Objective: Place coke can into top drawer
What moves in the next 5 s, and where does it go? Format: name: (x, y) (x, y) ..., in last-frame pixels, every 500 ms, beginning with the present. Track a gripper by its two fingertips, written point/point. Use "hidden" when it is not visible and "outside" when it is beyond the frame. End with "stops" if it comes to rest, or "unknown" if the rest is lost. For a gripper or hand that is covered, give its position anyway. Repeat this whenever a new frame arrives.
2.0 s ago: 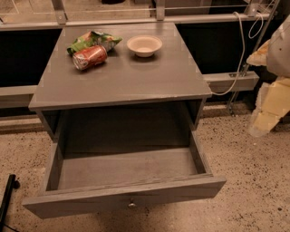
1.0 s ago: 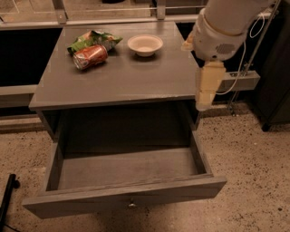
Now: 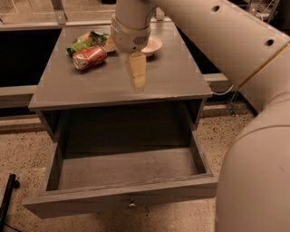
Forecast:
robot gripper with yellow fingers: (139, 91)/(105, 50) (137, 85)/(102, 44) (135, 79)/(100, 39) (128, 68)/(97, 32) (111, 58)/(93, 37) (105, 60)/(87, 39) (100, 62)/(81, 40) (98, 65)/(81, 43) (98, 70)/(82, 48) (95, 69)/(83, 52) (90, 61)/(84, 56)

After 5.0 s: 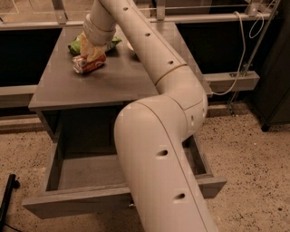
red coke can: (89, 62) (89, 58) (89, 56) (89, 57) (89, 57) (89, 57) (89, 57) (89, 57) (91, 57) (93, 57) (94, 57)
robot gripper with yellow fingers: (90, 61)/(84, 56) (91, 62)/(87, 57) (97, 64)/(84, 49) (104, 67)/(78, 38) (108, 68)/(74, 29) (101, 67)/(80, 40) (97, 68)/(82, 46) (97, 69)/(82, 47) (97, 70)/(83, 50) stops

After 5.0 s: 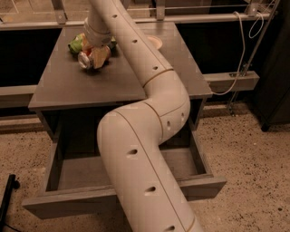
red coke can: (94, 57) (98, 42) (107, 26) (118, 28) (128, 69) (132, 81) (137, 87) (148, 116) (155, 144) (155, 155) (152, 152)
robot gripper with yellow fingers: (97, 68)/(85, 51) (101, 54)/(88, 35) (108, 41)/(97, 19) (117, 45)/(108, 22) (128, 87)/(117, 61) (132, 98)/(121, 72) (137, 103)/(127, 78) (147, 129)/(139, 106) (154, 156)/(147, 134) (153, 167)/(148, 146) (150, 163)/(146, 143)

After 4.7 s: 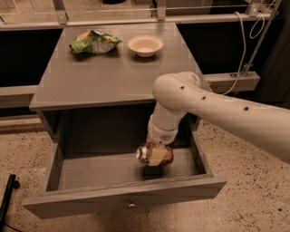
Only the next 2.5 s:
red coke can: (155, 155) (151, 150) (150, 151) (144, 155) (138, 154) (138, 152)
robot gripper with yellow fingers: (153, 165)/(148, 145) (149, 161)/(145, 142) (149, 163)/(145, 140) (152, 169)/(144, 135) (155, 169)/(139, 121) (156, 165)/(136, 114)

